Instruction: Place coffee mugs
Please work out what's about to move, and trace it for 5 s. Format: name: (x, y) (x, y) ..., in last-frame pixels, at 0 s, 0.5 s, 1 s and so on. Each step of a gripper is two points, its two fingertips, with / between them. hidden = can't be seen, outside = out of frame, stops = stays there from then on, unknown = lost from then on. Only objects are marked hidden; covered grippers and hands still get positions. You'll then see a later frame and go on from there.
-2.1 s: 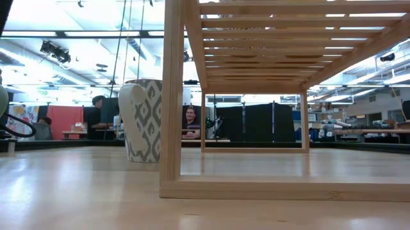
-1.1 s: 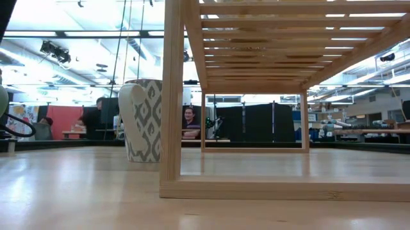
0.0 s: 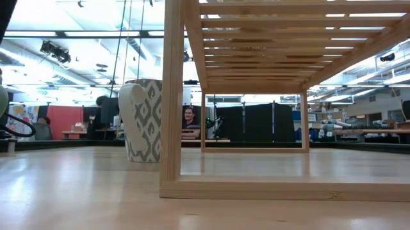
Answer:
green mug: (1, 102) (1, 102) (1, 102) (1, 102) (1, 102) (1, 102) (1, 102) (2, 102) (6, 85) (18, 15) hidden
robot's left gripper: outside outside outside outside (11, 28)/outside outside outside outside outside outside outside

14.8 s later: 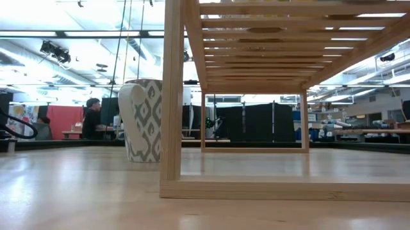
green mug: (340, 3) (340, 6) (330, 10) (325, 12) (322, 13) (322, 13) (330, 13) (336, 13) stops

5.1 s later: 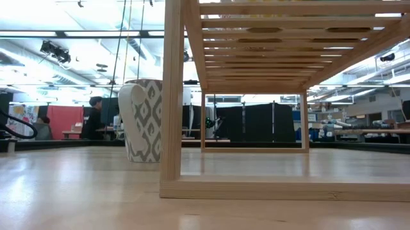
green mug: (337, 13) (334, 13) (329, 13) (324, 13) stops
robot's left gripper: outside outside outside outside outside outside outside outside (26, 36)/(18, 28) (59, 37)/(54, 27) (87, 46)/(85, 28)

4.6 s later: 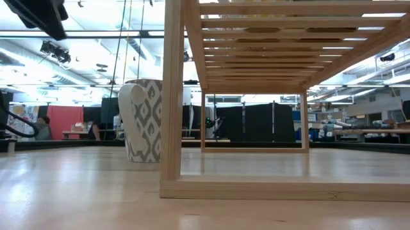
grey and white patterned mug: (146, 120) (146, 120) (146, 120) (146, 120) (147, 120) (146, 120) (143, 120) (140, 121) (140, 121) (140, 120) (136, 119)
robot's left gripper: (63, 39)/(58, 29) (92, 50)/(91, 33) (103, 93)/(116, 81) (117, 93)/(132, 80) (125, 95)/(142, 83) (125, 102)/(141, 92) (119, 110)/(133, 107) (118, 111)/(132, 108) (115, 117)/(127, 114) (117, 117)/(123, 115) (116, 117)/(121, 116)

